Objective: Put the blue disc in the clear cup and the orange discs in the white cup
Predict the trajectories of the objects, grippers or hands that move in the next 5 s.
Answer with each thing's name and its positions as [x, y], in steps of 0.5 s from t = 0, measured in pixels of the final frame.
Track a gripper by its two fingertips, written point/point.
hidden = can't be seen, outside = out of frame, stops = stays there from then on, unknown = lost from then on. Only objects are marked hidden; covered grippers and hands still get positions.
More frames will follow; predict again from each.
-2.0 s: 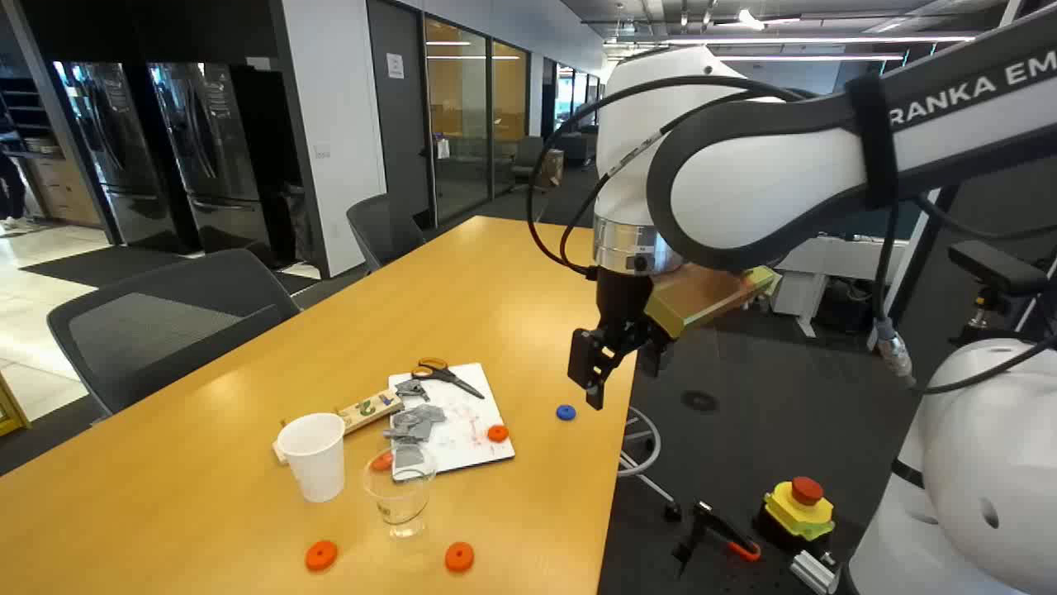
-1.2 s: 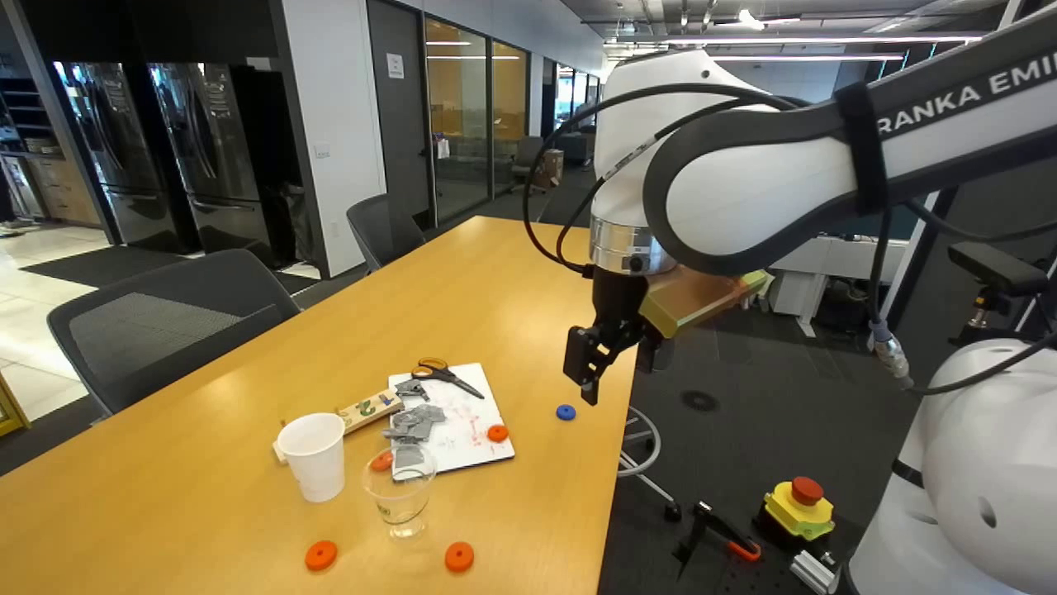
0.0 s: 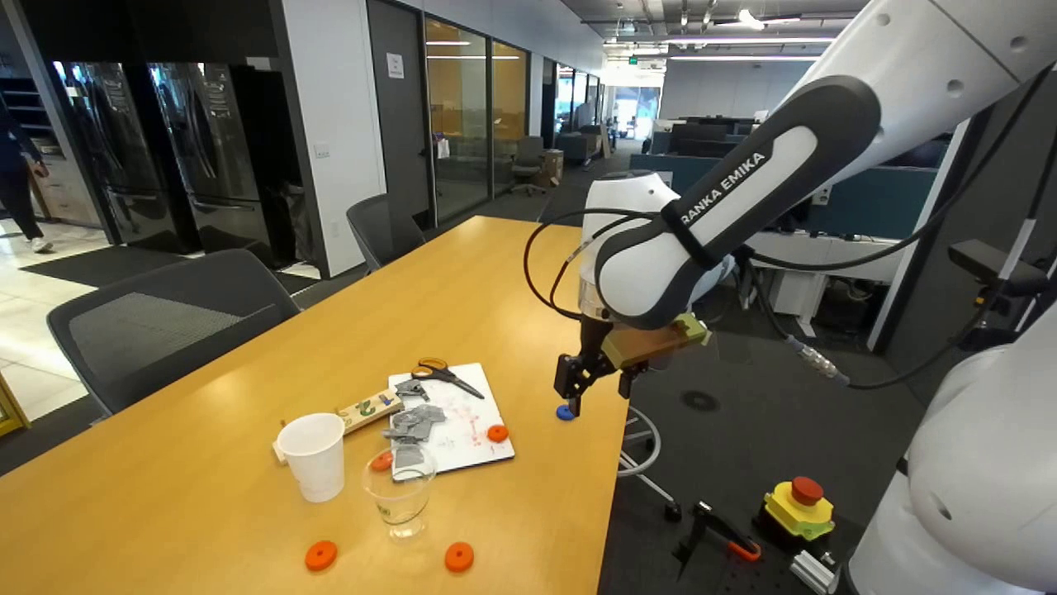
blue disc: [565, 412] [565, 412] [565, 412] [565, 412] [565, 412] [565, 412] [565, 412] [565, 412] [566, 412] [549, 396] [499, 409]
gripper: [621, 395]/[576, 412] [614, 403]/[570, 418] [601, 396]/[560, 409] [598, 404]/[558, 416] [590, 403]/[551, 414] [588, 403]/[551, 414] [587, 405]/[550, 416] [582, 409]/[555, 418] [576, 410]/[559, 416] [559, 395]/[542, 402] [513, 391]/[492, 401]

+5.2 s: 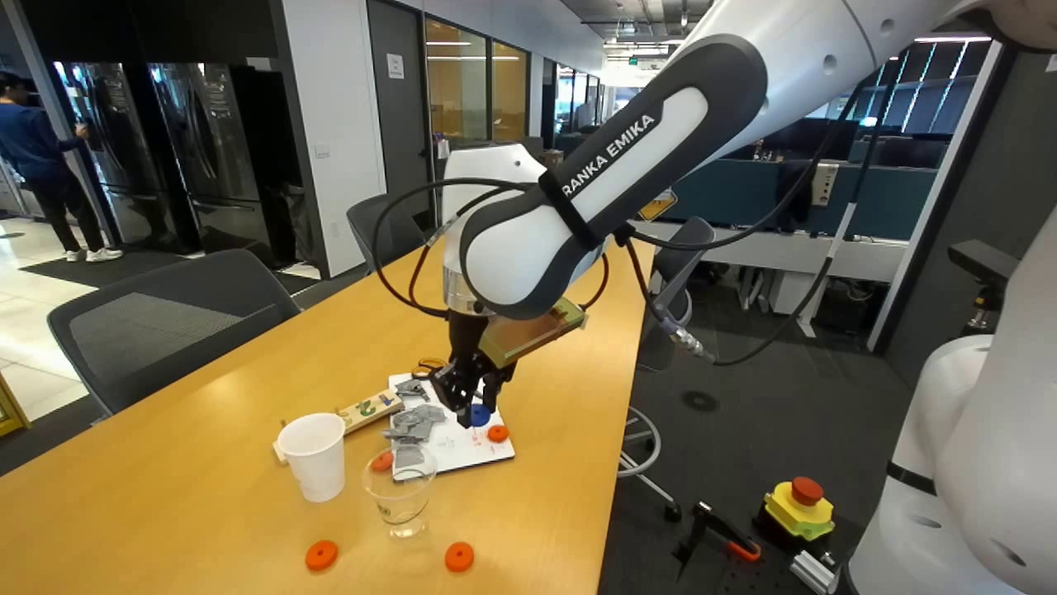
blue disc: [477, 415] [434, 444] [411, 459] [401, 474] [398, 519] stops
gripper: [488, 408]/[467, 421] [445, 437]/[421, 454] [421, 452]/[397, 470] [417, 454]/[387, 475] [446, 414]/[394, 442] [495, 381]/[449, 401] [526, 396]/[483, 415] [530, 425]/[485, 443] [526, 427]/[482, 443] [522, 426]/[478, 441] [517, 431]/[482, 442]

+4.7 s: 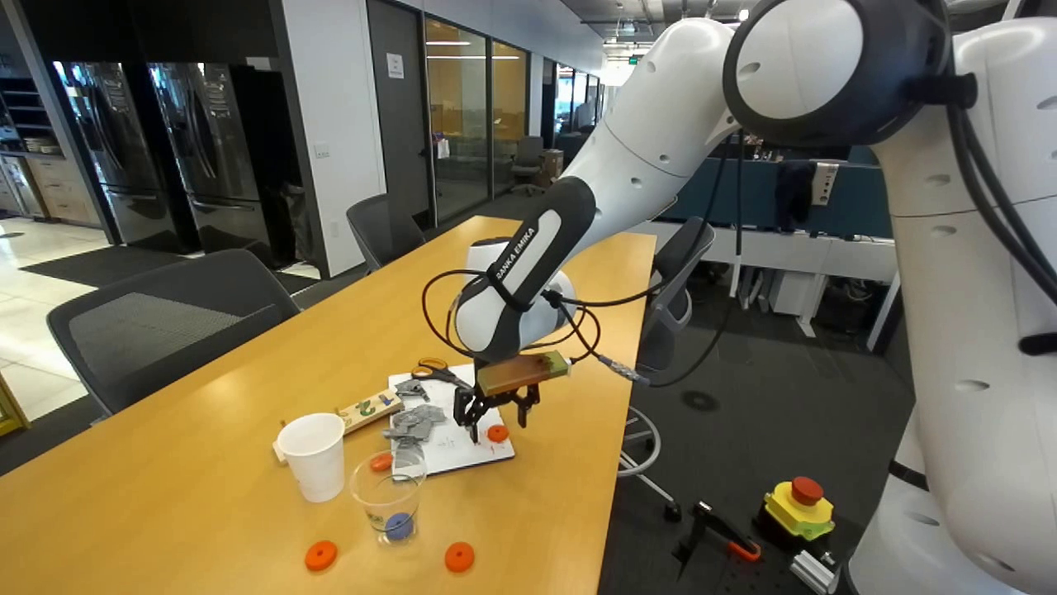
orange disc: [497, 433] [497, 433] [496, 430] [447, 424] [399, 417] [356, 415] [322, 420] hidden hidden hidden hidden
gripper: [521, 425]/[477, 440] [510, 433]/[487, 441] [507, 430]/[488, 436] [488, 400]/[467, 406] [419, 401]/[395, 410] [367, 416]/[340, 427] [339, 418]/[311, 429] [344, 412]/[302, 430] [357, 400]/[304, 433] [364, 388]/[333, 424] [381, 397]/[375, 431]

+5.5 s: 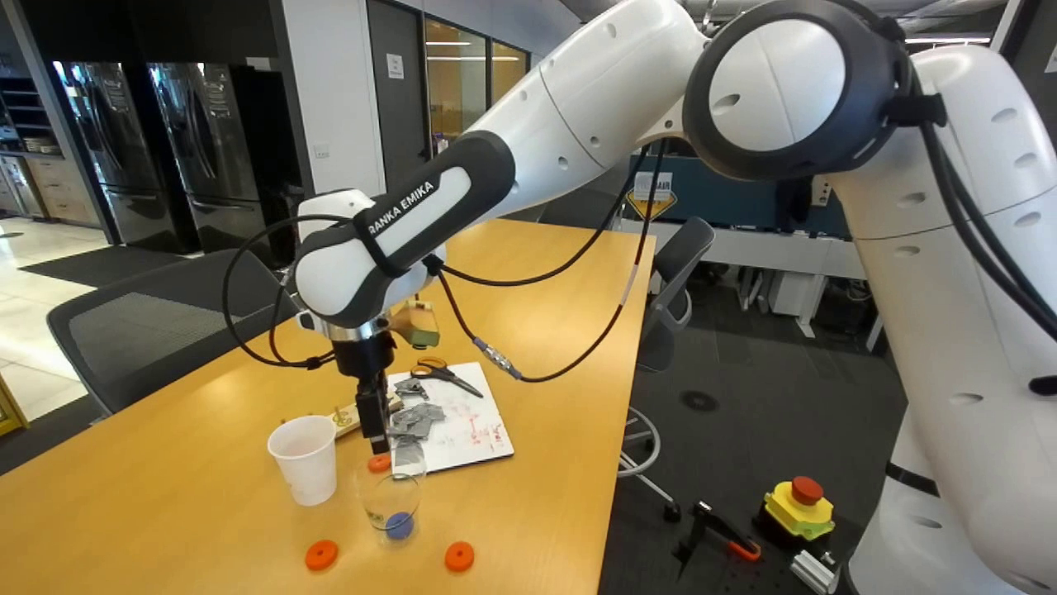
blue disc: [398, 526] [401, 537] [404, 549] [406, 559] stops
orange disc: [380, 463] [380, 463] [380, 463] [380, 463] [380, 463] [380, 463] [380, 463] [380, 463] [373, 449] [356, 415] [339, 401]
clear plastic cup: [390, 497] [395, 508] [399, 518] [403, 526] stops
gripper: [384, 417]/[384, 450] [380, 428]/[380, 462] [387, 433]/[387, 466] [388, 445]/[388, 478] [384, 445]/[384, 479] [383, 444]/[384, 479] [384, 450]/[385, 483] [382, 454]/[383, 470] [378, 448]/[377, 465] [358, 402]/[356, 421] [337, 392]/[334, 414]

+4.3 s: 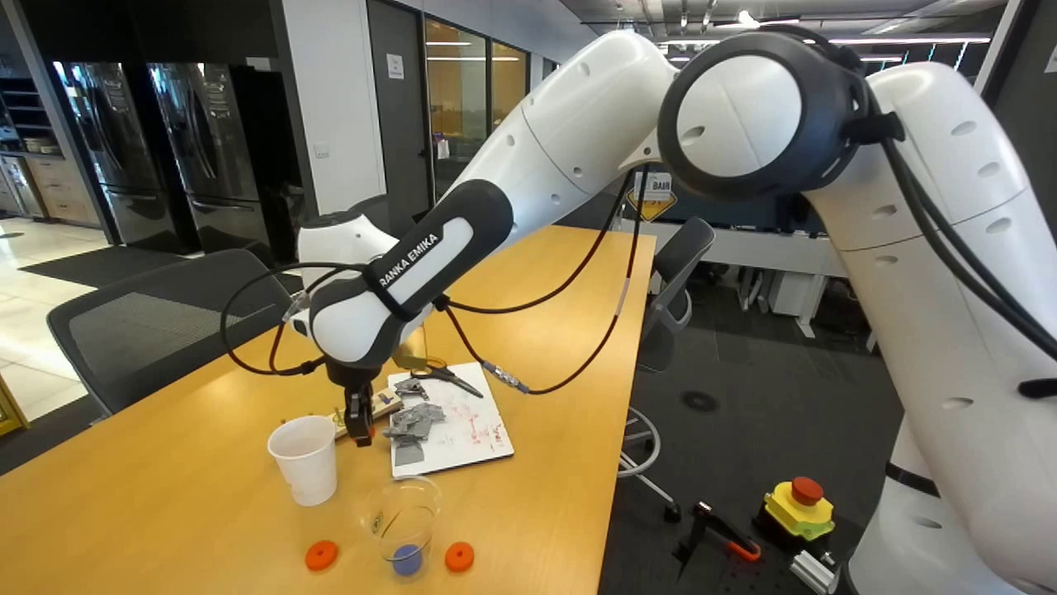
orange disc: [365, 430] [346, 399] [331, 407] [319, 416] [311, 423] hidden hidden hidden hidden hidden hidden
gripper: [367, 425]/[366, 443] [348, 390]/[346, 410] [329, 399]/[326, 421] [322, 408]/[319, 430] [314, 412]/[308, 437] [316, 410]/[300, 457] [320, 434]/[285, 486] [334, 483]/[285, 543] [345, 517]/[292, 580] [352, 520]/[301, 580] [354, 518]/[304, 575]

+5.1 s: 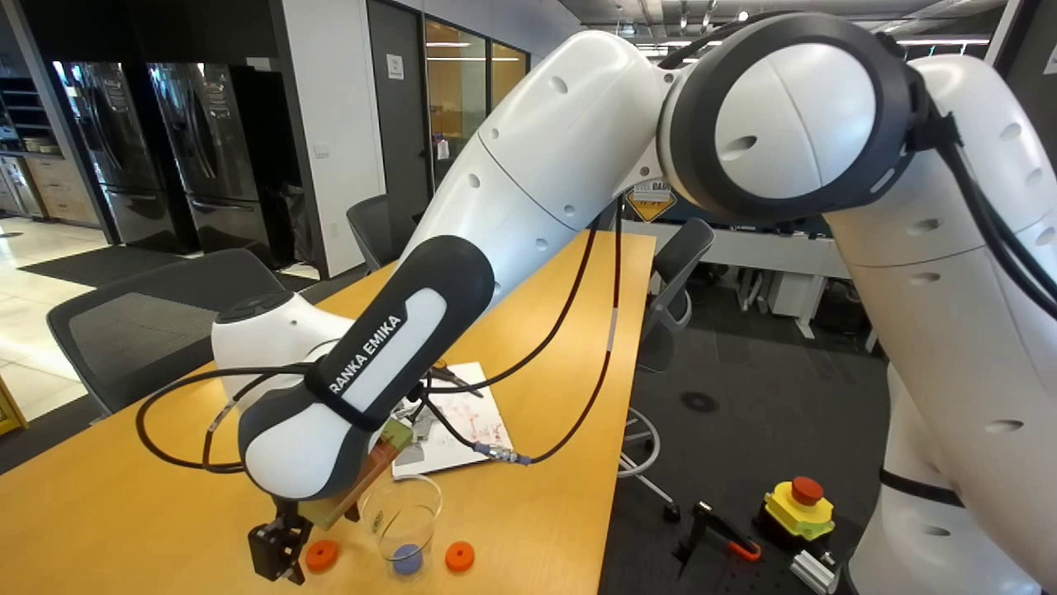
orange disc: [320, 555] [320, 555] [321, 554] [321, 553] [322, 552] [322, 552] [323, 550] [323, 548] [305, 507] [291, 461] [299, 439]
gripper: [350, 518]/[300, 576] [340, 524]/[287, 584] [336, 524]/[282, 582] [340, 514]/[285, 567] [347, 516]/[290, 567] [344, 525]/[286, 577] [329, 542]/[295, 571] [333, 542]/[306, 565] [321, 498]/[291, 519] [303, 449]/[271, 466] [314, 431]/[285, 445]

